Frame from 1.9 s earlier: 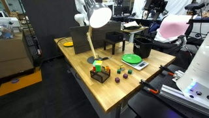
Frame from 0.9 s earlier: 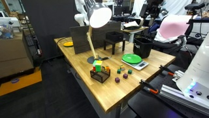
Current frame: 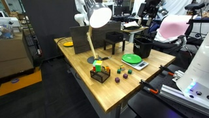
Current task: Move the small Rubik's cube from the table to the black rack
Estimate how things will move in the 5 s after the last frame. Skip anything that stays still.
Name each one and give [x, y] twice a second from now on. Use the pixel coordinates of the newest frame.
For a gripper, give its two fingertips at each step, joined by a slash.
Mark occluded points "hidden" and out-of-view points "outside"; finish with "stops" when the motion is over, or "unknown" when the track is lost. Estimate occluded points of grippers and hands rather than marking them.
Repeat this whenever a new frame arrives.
gripper: [147, 25]/[139, 25] [141, 35]/[133, 36] [136, 42]/[129, 44] [136, 42]/[129, 43] [135, 44]/[128, 45] [132, 53]/[124, 55] [131, 54]/[124, 56] [130, 56]/[123, 58] [128, 62]/[121, 64] [124, 66]/[118, 67] [126, 66]/[118, 68]

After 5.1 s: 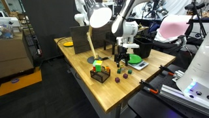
small Rubik's cube: [122, 68] [122, 68] [122, 68] [128, 69] [128, 63] [127, 57] [122, 53] [119, 52] [115, 52] [110, 54] [106, 56]
gripper: [126, 66]/[119, 67] [126, 68]/[120, 69] [124, 68]/[121, 69] [129, 70]/[126, 71] [132, 64]/[129, 65] [129, 58]/[126, 59] [122, 53]/[119, 54] [121, 53]/[118, 54] [120, 53]/[117, 55] [107, 54]/[103, 55] [103, 59]/[99, 60]

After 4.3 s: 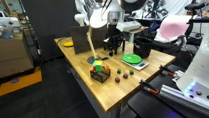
small Rubik's cube: [112, 53] [108, 55] [104, 57] [101, 59] [100, 62] [101, 66] [102, 68] [102, 69] [101, 70] stops
gripper: [114, 54]/[111, 55] [103, 57]/[100, 59] [103, 59]/[99, 60] [103, 59]/[99, 60] [102, 63]/[98, 65] [103, 66]/[98, 68] [104, 69]/[100, 71] [104, 70]/[99, 72] [103, 71]/[99, 72] [103, 70]/[97, 72] [104, 67]/[93, 70]

